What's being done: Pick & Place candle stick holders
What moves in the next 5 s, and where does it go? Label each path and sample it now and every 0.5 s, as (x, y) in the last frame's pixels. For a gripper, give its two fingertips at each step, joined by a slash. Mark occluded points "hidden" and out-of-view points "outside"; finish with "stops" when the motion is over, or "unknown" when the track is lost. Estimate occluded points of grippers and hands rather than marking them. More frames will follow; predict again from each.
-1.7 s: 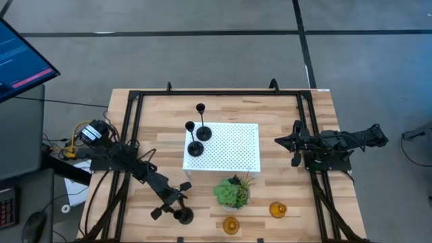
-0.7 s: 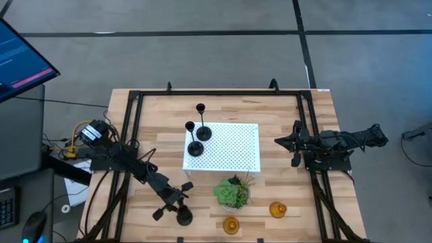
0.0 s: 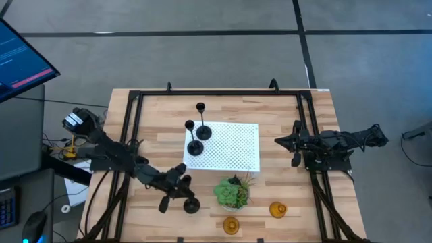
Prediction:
short black candlestick holder: (190, 198) (195, 195) (201, 192) (204, 186) (206, 176) (205, 175) (205, 172) (206, 170) (211, 168) (212, 167) (215, 165)
robot's left gripper: (194, 196)/(193, 196) (194, 193)/(194, 194) (207, 193)/(207, 194) (209, 180)/(209, 181) (209, 173)/(209, 174) (208, 173)/(208, 173) (208, 168)/(208, 169) (208, 166)/(208, 167) (215, 164)/(215, 165) (215, 163)/(215, 164) (214, 165)/(214, 168)
robot's right gripper: (274, 140)/(274, 140) (275, 141)/(275, 141) (280, 145)/(280, 145) (268, 148)/(268, 148) (244, 156)/(244, 156) (223, 161)/(223, 160) (212, 171)/(209, 161) (206, 170)/(203, 160) (206, 170)/(204, 161) (205, 166)/(204, 162) (208, 163)/(208, 163)

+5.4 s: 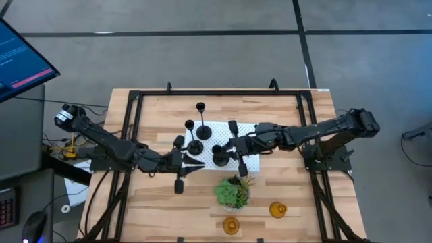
short black candlestick holder: (220, 157) (218, 143) (215, 142) stops
robot's left gripper: (203, 163)/(203, 165) (198, 170)/(198, 171) stops
robot's right gripper: (213, 153)/(213, 153) (214, 137)/(214, 137) (211, 135)/(211, 135) (205, 136)/(205, 136) (206, 138)/(206, 137) (211, 141)/(209, 134) (243, 148)/(241, 141) (273, 168)/(272, 166) (282, 188)/(282, 185) (290, 208)/(290, 205) (285, 207)/(285, 204)

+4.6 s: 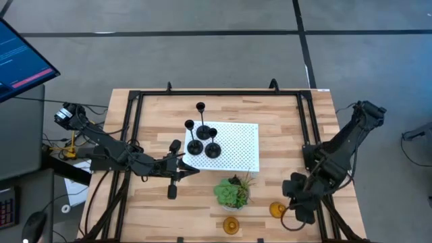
amber glass candle holder: (277, 209) (277, 209) (277, 209) (277, 209) (277, 209) (278, 211) (274, 198) (269, 182) (263, 165) (248, 138) (237, 130)
robot's right gripper: (291, 209)/(290, 206) (285, 207)/(285, 204) (283, 205)/(283, 202) (284, 207)/(284, 204) (285, 205)/(285, 202) (281, 209)/(282, 206) (283, 210)/(283, 210) (285, 198)/(285, 197) (269, 163)/(269, 163) (254, 133)/(254, 132) (241, 124)/(241, 124)

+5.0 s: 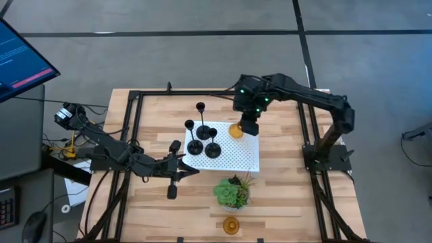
robot's left gripper: (198, 170)/(198, 171) (197, 171)/(197, 171) (197, 171)/(197, 172) (197, 171)/(197, 172) (197, 171)/(197, 172) (195, 179)/(195, 179) stops
robot's right gripper: (241, 124)/(241, 124) (239, 124)/(239, 123) (238, 125)/(238, 123) (238, 126)/(238, 122) (240, 123)/(239, 118) (251, 147)/(251, 146) (260, 166)/(260, 166) (256, 184)/(256, 184) (251, 193)/(251, 193) (243, 197)/(243, 197) (241, 213)/(241, 213)

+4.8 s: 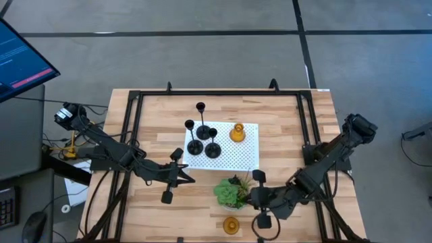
amber glass candle holder: (231, 225) (231, 225) (231, 225) (231, 225) (231, 225) (231, 225) (231, 225) (231, 225) (233, 223) (235, 220) (236, 219)
robot's left gripper: (194, 181)/(194, 181) (193, 187)/(192, 187) (197, 206)/(197, 206) (201, 226)/(201, 226) (204, 227)/(204, 227) (213, 235)/(213, 235) (218, 239)/(218, 239) (227, 236)/(227, 236) (235, 223)/(235, 223) (233, 232)/(233, 232) (219, 233)/(219, 233)
robot's right gripper: (241, 202)/(241, 202) (239, 221)/(239, 221) (244, 225)/(244, 225) (248, 222)/(248, 222) (245, 233)/(245, 233) (243, 230)/(243, 230) (245, 233)/(245, 233) (248, 236)/(248, 236) (250, 237)/(250, 237) (250, 237)/(250, 237) (244, 230)/(244, 230)

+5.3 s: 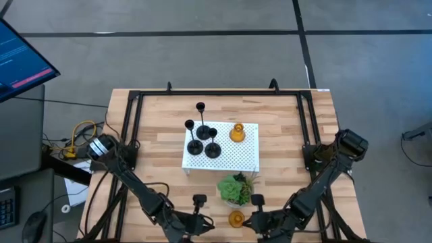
amber glass candle holder: (236, 219) (236, 219) (236, 219) (237, 220) (239, 221) (241, 223) (241, 223) (246, 222) (253, 220) (260, 216) (264, 205)
robot's right gripper: (243, 225)/(243, 225) (241, 222)/(241, 219) (240, 225)/(239, 219) (243, 227)/(241, 221) (244, 227)/(243, 221) (246, 233)/(245, 227) (248, 229)/(247, 225) (242, 224)/(242, 222) (252, 221)/(252, 221) (266, 215)/(266, 215) (270, 191)/(271, 191)

